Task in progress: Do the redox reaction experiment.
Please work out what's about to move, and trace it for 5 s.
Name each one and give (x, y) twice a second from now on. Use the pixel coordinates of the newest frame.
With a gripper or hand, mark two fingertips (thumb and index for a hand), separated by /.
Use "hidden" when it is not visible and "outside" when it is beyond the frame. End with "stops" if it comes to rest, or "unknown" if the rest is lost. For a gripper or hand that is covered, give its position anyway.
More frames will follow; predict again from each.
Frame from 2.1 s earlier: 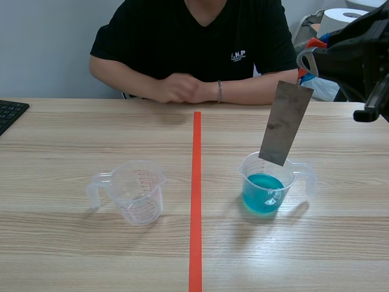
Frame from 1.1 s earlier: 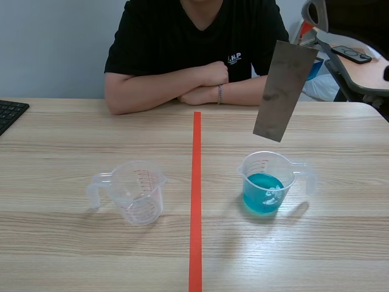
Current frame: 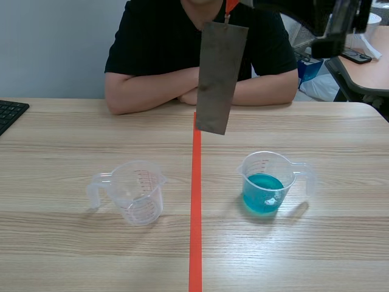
metal plate with red clip: (220, 71) (129, 79) (110, 94) (122, 108) (134, 123) (142, 133) (142, 133) (117, 87) (112, 80) (106, 89) (117, 105)
robot's right gripper: outside outside (87, 19)/(89, 17) (96, 42)/(98, 40) (122, 67)/(123, 66) (133, 80)/(134, 79) (134, 81)/(135, 80) (99, 7)/(101, 5) outside outside (103, 17)/(105, 15)

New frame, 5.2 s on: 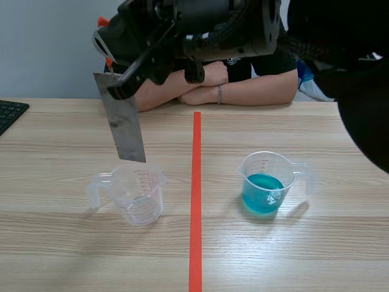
metal plate with red clip: (122, 111) (133, 134) (140, 151) (138, 161) (138, 170) (132, 176) (124, 195) stops
human hand on the left: (226, 66)/(225, 76) outside outside outside (226, 66)/(225, 76) (226, 66)/(225, 76) (226, 66)/(225, 76) (226, 66)/(225, 76) (226, 66)/(225, 76) (226, 66)/(225, 76) (211, 78)/(210, 91)
robot's right gripper: (103, 41)/(105, 40) (114, 76)/(115, 75) (130, 107)/(131, 106) (122, 122)/(123, 121) (123, 132)/(124, 130) (114, 140)/(115, 138) (54, 244)/(77, 173) (53, 153)/(105, 107) (193, 175)/(228, 139) (236, 214)/(282, 151) (244, 221)/(291, 154)

